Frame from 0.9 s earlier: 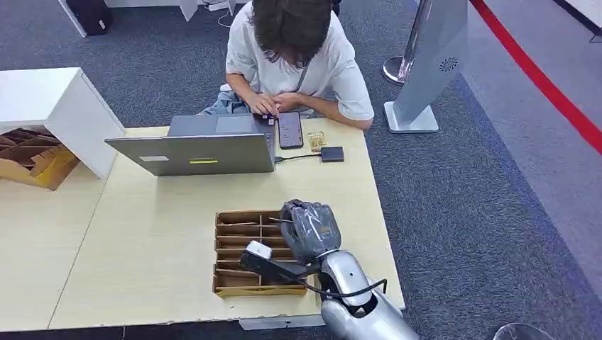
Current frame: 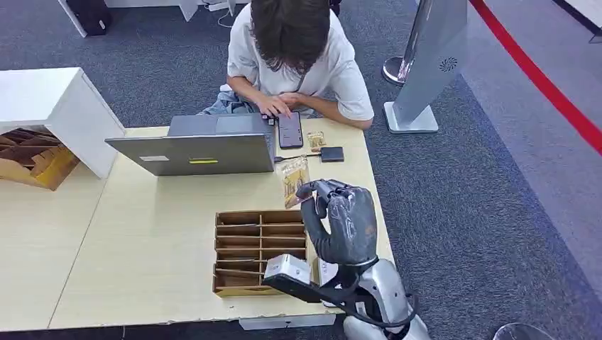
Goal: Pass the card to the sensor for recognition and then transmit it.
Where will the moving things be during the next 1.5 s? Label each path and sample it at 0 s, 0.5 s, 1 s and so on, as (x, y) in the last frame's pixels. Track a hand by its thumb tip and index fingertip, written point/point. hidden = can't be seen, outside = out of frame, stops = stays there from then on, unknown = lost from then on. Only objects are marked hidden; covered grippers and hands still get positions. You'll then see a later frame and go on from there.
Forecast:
yellow card in clear sleeve: (296, 181) (305, 181) (312, 178) (318, 175)
gloved robot hand: (307, 200)/(300, 193) (315, 199)/(309, 192) (320, 191)/(314, 185) (324, 186)/(319, 179)
human hand on the left: (281, 107)/(290, 117) (282, 107)/(288, 117) (275, 106)/(276, 116) (271, 105)/(262, 116)

